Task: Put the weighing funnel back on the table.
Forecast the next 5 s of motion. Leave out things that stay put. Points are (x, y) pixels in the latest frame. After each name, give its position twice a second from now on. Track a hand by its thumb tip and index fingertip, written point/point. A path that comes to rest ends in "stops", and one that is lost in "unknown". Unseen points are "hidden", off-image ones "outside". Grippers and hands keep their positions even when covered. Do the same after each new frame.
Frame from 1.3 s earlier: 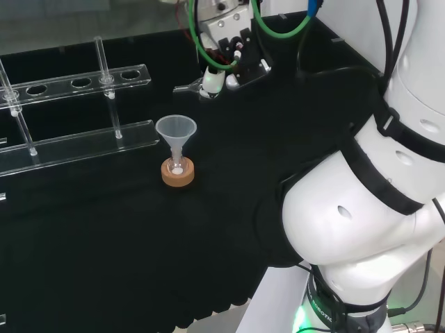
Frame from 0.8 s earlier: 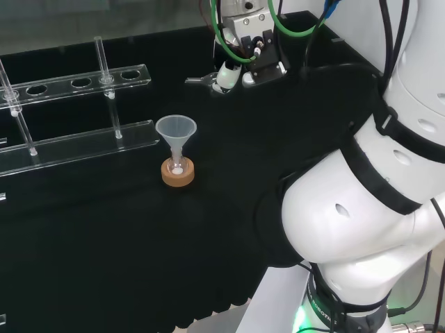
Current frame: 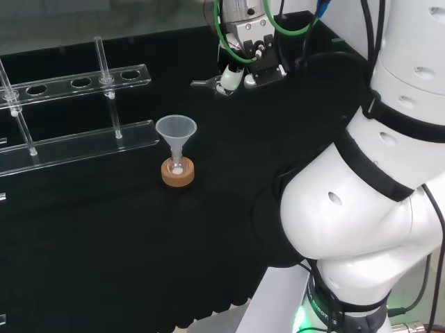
glass weighing funnel: (215, 85) (205, 91) (196, 97) (194, 108) (193, 115) (192, 119) (191, 123) stops
robot hand: (223, 92)/(225, 78) (212, 97)/(214, 83) (203, 103)/(204, 89) (201, 113)/(201, 99) (201, 119)/(199, 106) (200, 123)/(198, 110) (200, 127)/(197, 114) stops

